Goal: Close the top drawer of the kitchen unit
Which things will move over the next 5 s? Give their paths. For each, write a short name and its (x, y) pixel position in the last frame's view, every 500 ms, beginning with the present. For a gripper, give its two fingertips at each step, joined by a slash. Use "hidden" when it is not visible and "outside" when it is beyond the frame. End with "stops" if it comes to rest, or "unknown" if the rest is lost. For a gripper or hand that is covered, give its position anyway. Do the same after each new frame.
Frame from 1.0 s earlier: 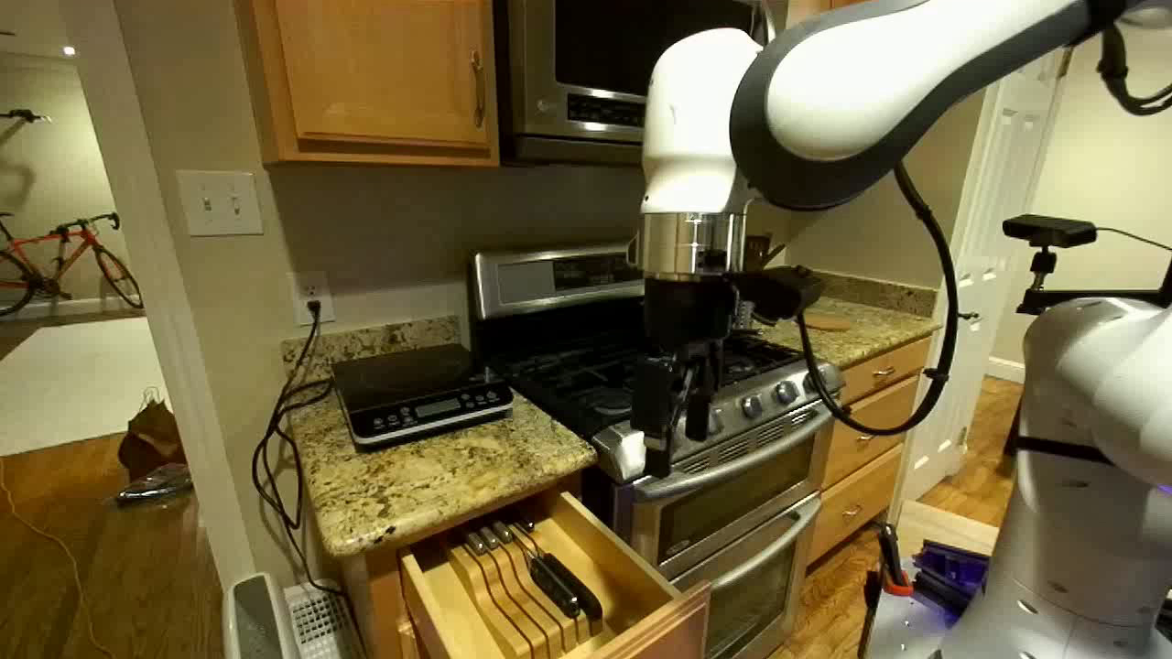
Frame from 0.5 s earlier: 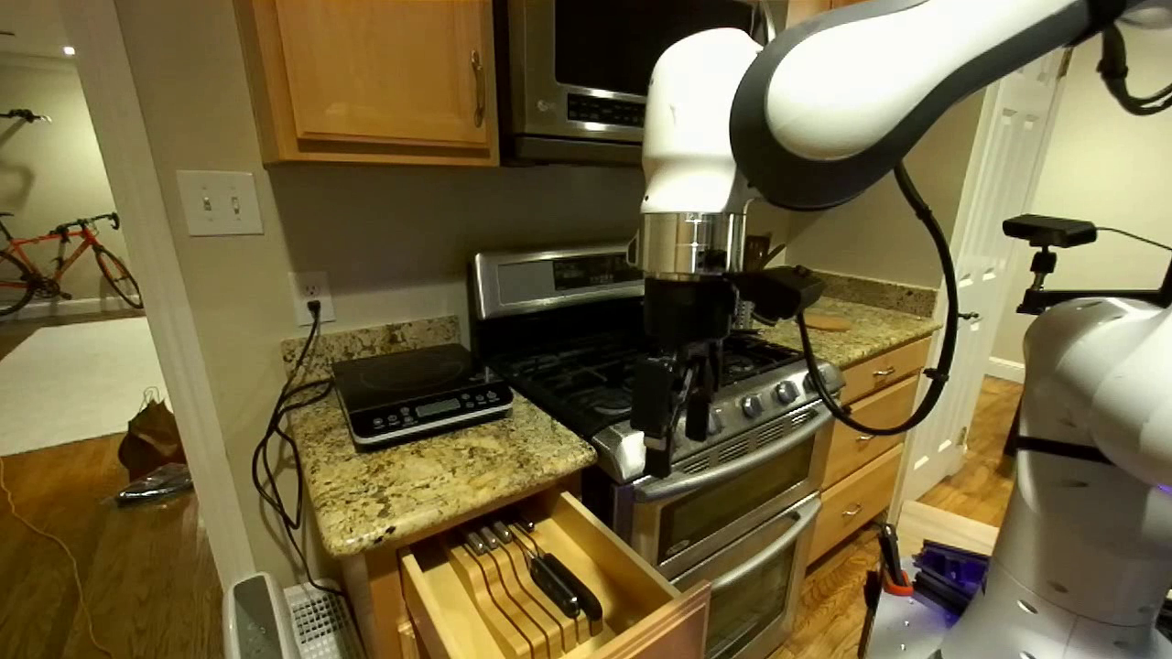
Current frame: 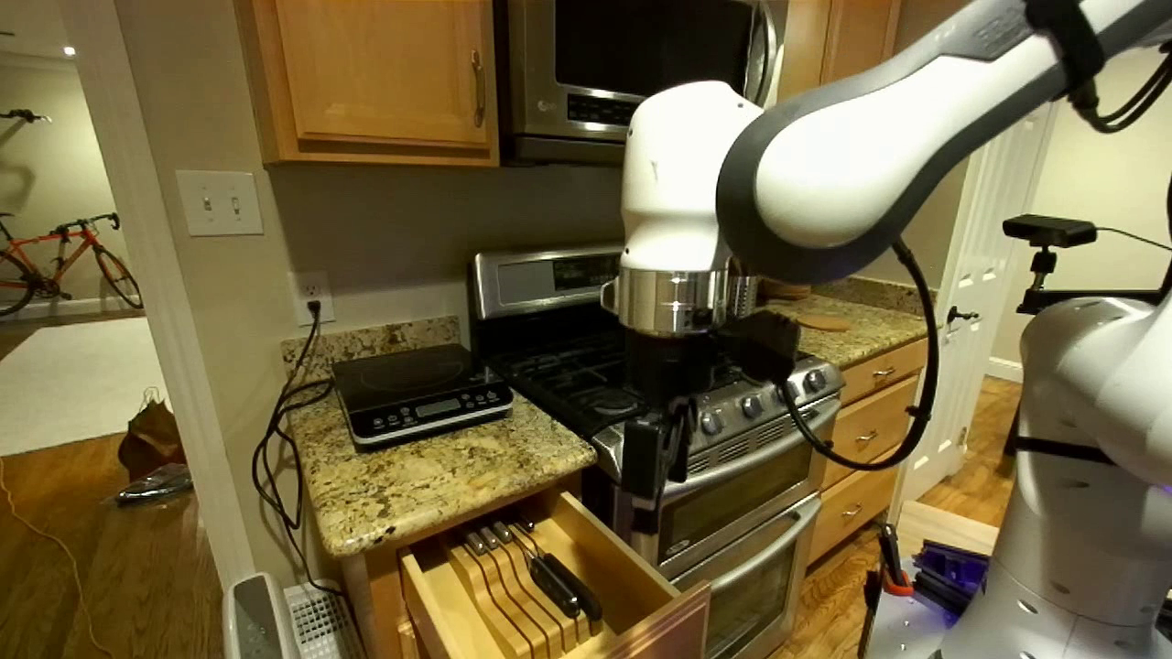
wooden drawer with knives: (546, 597) (546, 597) (546, 597) (546, 597) (545, 596) (543, 595) (532, 590) (507, 573) (485, 556) stops
black two-finger gripper: (645, 531)/(676, 480) (621, 642)/(636, 583) (620, 657)/(631, 607) outside outside outside outside (518, 655)/(515, 633) (491, 607)/(493, 589) outside outside

